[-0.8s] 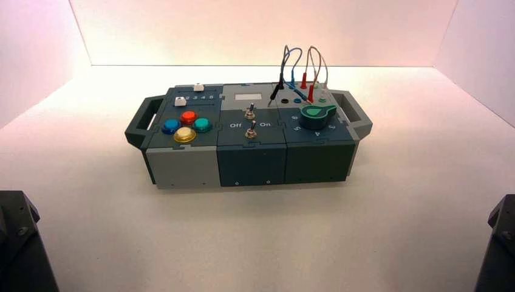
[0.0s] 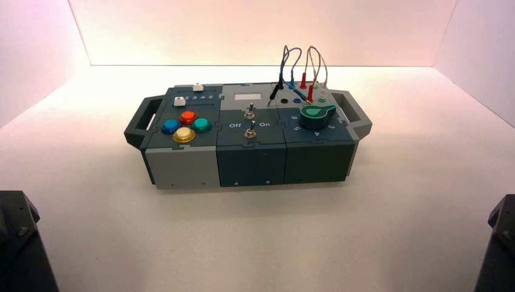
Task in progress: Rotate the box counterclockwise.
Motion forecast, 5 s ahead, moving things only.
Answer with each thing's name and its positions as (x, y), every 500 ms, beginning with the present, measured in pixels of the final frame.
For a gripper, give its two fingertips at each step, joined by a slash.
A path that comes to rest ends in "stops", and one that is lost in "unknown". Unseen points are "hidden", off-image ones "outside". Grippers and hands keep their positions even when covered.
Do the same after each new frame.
robot's left gripper: outside outside (172, 34)/(172, 34) (192, 70)/(192, 70) (195, 86)/(195, 86) (194, 86)/(194, 86) (193, 89)/(193, 89) (196, 91)/(196, 91) (199, 97)/(199, 97) (193, 100)/(193, 100) (197, 105)/(197, 105)
robot's right gripper: outside (373, 19)/(374, 20) (373, 60)/(373, 60) (366, 104)/(366, 104) (355, 139)/(356, 139) (318, 182)/(319, 182) (324, 182)/(324, 182) (327, 175)/(327, 175) (336, 162)/(336, 162) (327, 144)/(327, 144) (341, 133)/(342, 133)

